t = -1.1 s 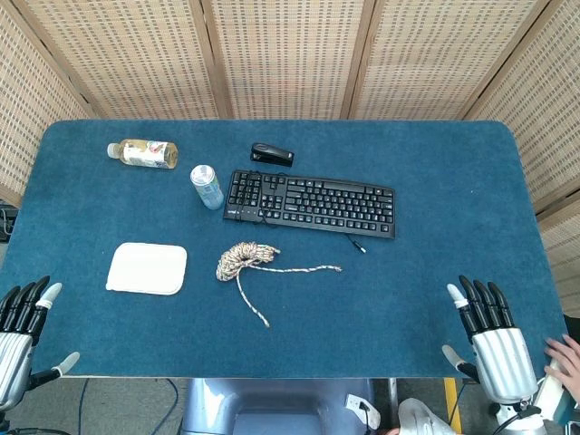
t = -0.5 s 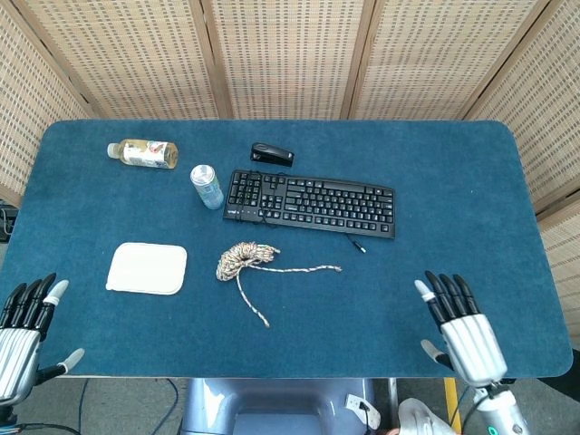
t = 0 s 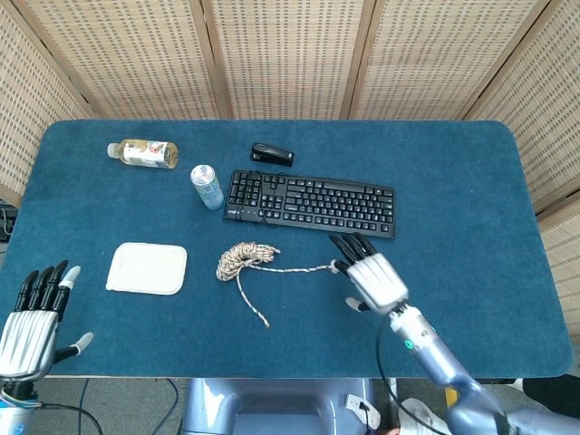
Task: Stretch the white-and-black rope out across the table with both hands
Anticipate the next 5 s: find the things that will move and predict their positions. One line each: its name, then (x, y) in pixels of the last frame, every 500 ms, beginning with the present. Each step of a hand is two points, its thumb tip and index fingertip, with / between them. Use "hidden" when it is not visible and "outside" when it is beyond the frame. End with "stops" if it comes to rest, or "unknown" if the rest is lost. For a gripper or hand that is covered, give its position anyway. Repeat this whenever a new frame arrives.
left robot hand: (92, 334)/(79, 267) (94, 330)/(82, 264) (94, 329)/(81, 263) (94, 329)/(81, 263) (117, 327)/(119, 267) (155, 323)/(180, 274) (233, 295)/(248, 275) (266, 304)/(275, 295) (271, 305)/(278, 301) (268, 313)/(280, 307) (266, 317)/(278, 308)
right robot hand: (348, 300)/(333, 266) (329, 275)/(319, 254) (329, 270)/(321, 256) (331, 271)/(325, 261) (331, 272)/(325, 264) (329, 273)/(324, 266) stops

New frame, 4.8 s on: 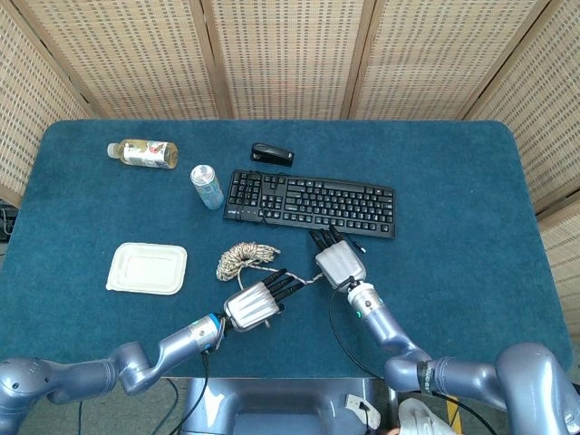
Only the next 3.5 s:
left robot hand: (266, 317)/(279, 308) (266, 317)/(276, 308) (266, 316)/(274, 308) (265, 312)/(272, 304) (230, 295)/(237, 288) (163, 285)/(171, 276) (111, 279)/(121, 268) (99, 279)/(109, 268)
right robot hand: (326, 274)/(321, 266) (327, 274)/(321, 266) (327, 274)/(322, 266) (328, 273)/(322, 266) (335, 267)/(329, 260) (350, 260)/(345, 252) (374, 252)/(369, 244) (383, 250)/(378, 243)

